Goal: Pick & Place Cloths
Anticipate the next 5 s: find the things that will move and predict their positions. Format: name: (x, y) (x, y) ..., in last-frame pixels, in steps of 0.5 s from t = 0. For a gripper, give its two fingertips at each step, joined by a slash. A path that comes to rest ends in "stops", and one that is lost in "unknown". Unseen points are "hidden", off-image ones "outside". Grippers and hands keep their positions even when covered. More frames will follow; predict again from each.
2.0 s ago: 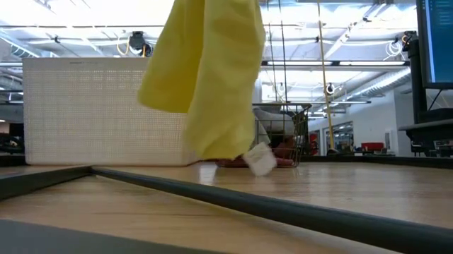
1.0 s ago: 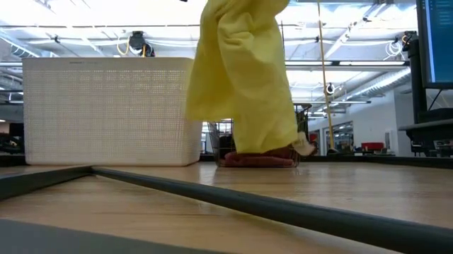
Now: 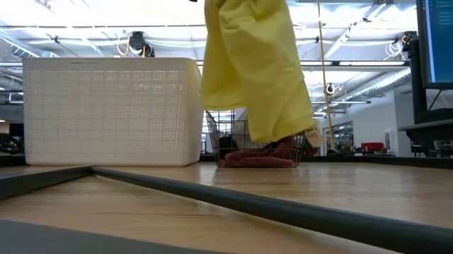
yellow cloth: (255, 65) (226, 33) (186, 13) (138, 36) (144, 67) (144, 97) hidden hidden hidden hidden hidden
robot's left gripper: outside outside outside outside (155, 15)/(156, 15) (155, 57)/(155, 57) (147, 93)/(147, 93) (146, 113)/(147, 113) (140, 123)/(150, 120) (136, 120)/(158, 110) (151, 52)/(166, 33)

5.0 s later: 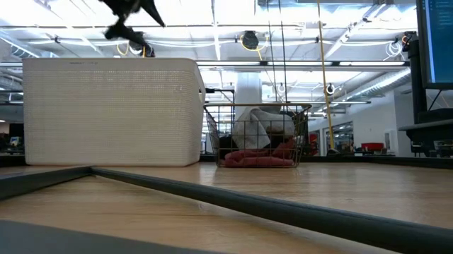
robot's left gripper: (151, 52)/(166, 33) (135, 8)/outside outside (122, 6)/outside (112, 12)/outside (110, 32)/outside (113, 50)/(85, 16) (110, 72)/(85, 42) stops
robot's right gripper: outside outside outside outside/(359, 3) (367, 9)/(363, 20) (373, 29)/(369, 41) (372, 55)/(363, 69) (373, 65)/(361, 81) (371, 44)/(358, 62) stops

